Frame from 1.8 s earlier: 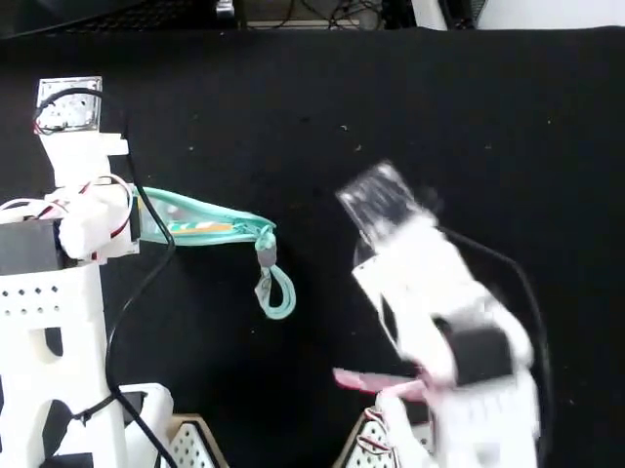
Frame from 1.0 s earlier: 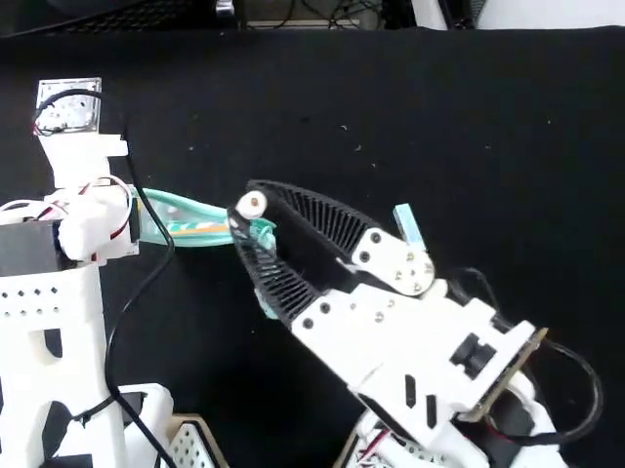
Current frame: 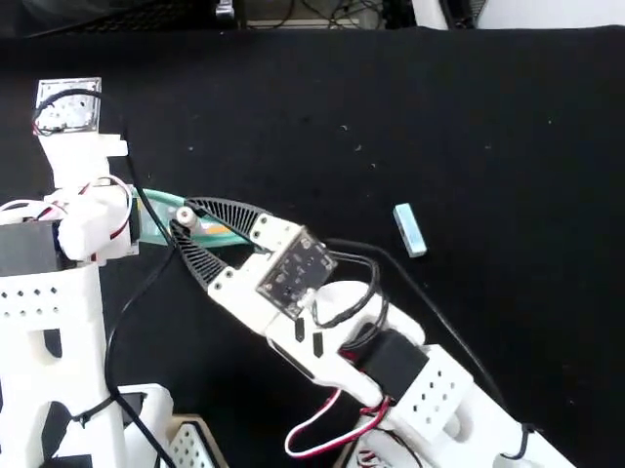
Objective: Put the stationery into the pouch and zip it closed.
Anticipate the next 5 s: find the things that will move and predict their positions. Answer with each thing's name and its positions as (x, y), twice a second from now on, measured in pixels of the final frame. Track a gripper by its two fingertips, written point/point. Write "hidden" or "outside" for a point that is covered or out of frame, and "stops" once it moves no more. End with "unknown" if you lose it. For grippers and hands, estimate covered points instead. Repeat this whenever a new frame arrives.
light blue eraser: (410, 230) hidden hidden (410, 230) (409, 231) (401, 237) (355, 234) (257, 229) (180, 248) (180, 236) (182, 230)
right gripper: (171, 222)/(186, 201) (261, 173)/(296, 138) (362, 186)/(418, 167) (392, 222)/(433, 213) (396, 230)/(428, 222) (390, 232)/(413, 225) (339, 224)/(363, 210) (230, 224)/(251, 197) (154, 250)/(171, 222) (153, 237)/(168, 211) (171, 226)/(197, 187)

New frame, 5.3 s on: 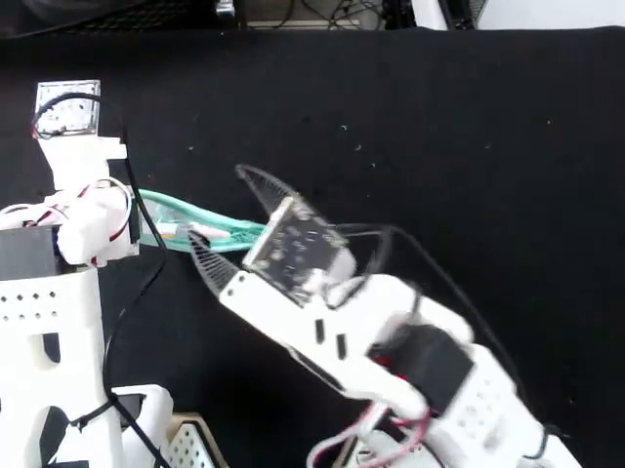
translucent teal zipper pouch: (190, 223) (190, 224) (190, 224) (192, 226) (192, 227) (191, 226) (191, 228) (185, 216) (179, 212) (172, 211) (183, 204)
white pen: (191, 231) (191, 231) (191, 231) (191, 229) (190, 228) (190, 228) (190, 229) (196, 221) (198, 214) (198, 206) (219, 221)
light blue eraser: (172, 231) (172, 231) (172, 231) (177, 232) (181, 233) (181, 233) (181, 233) (180, 230) (177, 223) (173, 216) (194, 232)
yellow pen: (193, 234) (193, 234) (193, 234) (197, 235) (199, 236) (199, 236) (199, 237) (197, 228) (197, 221) (198, 215) (222, 229)
left gripper: (114, 201)/(126, 201) (114, 201)/(126, 201) (114, 201)/(126, 201) (115, 201)/(127, 201) (116, 201)/(127, 201) (115, 201)/(127, 201) (115, 201)/(127, 201) (114, 199)/(125, 199) (90, 200)/(117, 196) (61, 203)/(107, 193) (48, 208)/(113, 190)
right gripper: (189, 231)/(237, 167) (247, 255)/(280, 214) (237, 267)/(267, 224) (254, 262)/(271, 235) (266, 258)/(274, 240) (259, 253)/(274, 226) (256, 248)/(266, 233) (251, 222)/(255, 209) (250, 208)/(254, 193) (249, 198)/(256, 180) (229, 169)/(236, 153)

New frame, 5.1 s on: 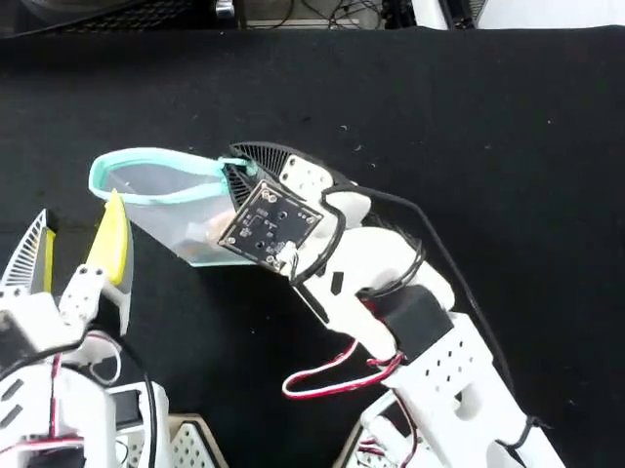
translucent teal zipper pouch: (186, 203) (194, 211) (184, 227) (186, 227) (186, 221) (185, 214) (184, 207) (163, 207) (180, 211) (190, 213) (196, 214)
left gripper: (46, 209)/(115, 190) (97, 196)/(158, 186) (86, 202)/(145, 188) (128, 257)/(190, 284) (138, 253)/(199, 286) (136, 232)/(193, 257) (135, 211)/(187, 229) (136, 214)/(164, 230) (161, 221)/(182, 229) (168, 222)/(189, 227) (170, 222)/(191, 223)
right gripper: (224, 163)/(230, 147) (204, 196)/(210, 179) (181, 222)/(186, 206) (181, 219)/(185, 202) (181, 216)/(186, 200) (181, 216)/(186, 201) (181, 216)/(186, 201) (180, 209)/(185, 193) (202, 178)/(210, 158) (225, 155)/(233, 137) (245, 136)/(254, 121)

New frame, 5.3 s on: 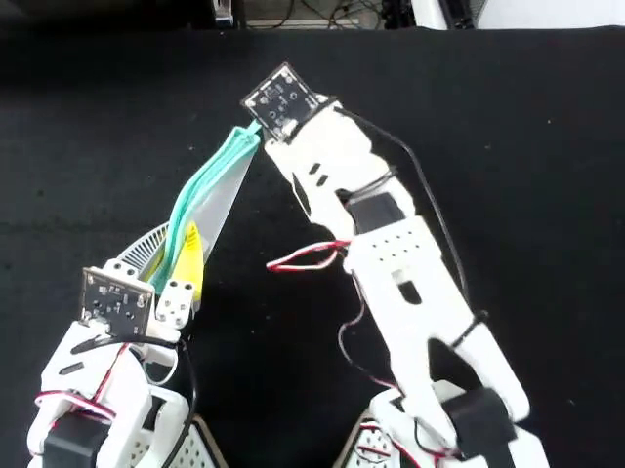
translucent teal zipper pouch: (199, 214) (200, 211) (191, 211) (143, 236) (153, 229) (178, 225) (244, 234) (263, 248) stops
green and white glue stick: hidden hidden hidden hidden hidden (148, 257) (209, 256) (226, 269) stops
left gripper: (171, 222)/(192, 221) (179, 218)/(193, 221) (170, 222)/(186, 224) (114, 215)/(132, 215) (157, 198)/(171, 200) (214, 183)/(226, 188) (296, 199)/(311, 208) (285, 181)/(325, 202) (234, 204)/(273, 222) (179, 240)/(210, 250) (136, 269)/(160, 273)
right gripper: (258, 124)/(267, 111) (257, 118)/(266, 105) (244, 137)/(308, 91) (342, 190)/(391, 168) (366, 239)/(398, 224) (385, 278)/(404, 269) (385, 278)/(404, 269) (385, 278)/(404, 269) (394, 278)/(412, 272) (406, 279)/(422, 275) (416, 279)/(430, 277)

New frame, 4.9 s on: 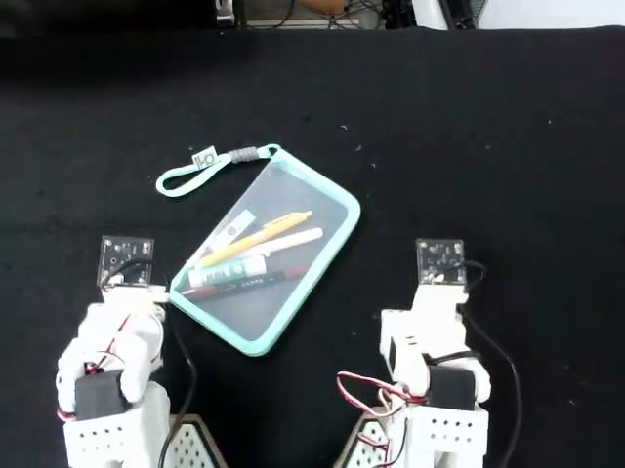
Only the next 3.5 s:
left gripper: (135, 268)/(159, 273) (137, 271)/(158, 274) (127, 277)/(142, 275) stops

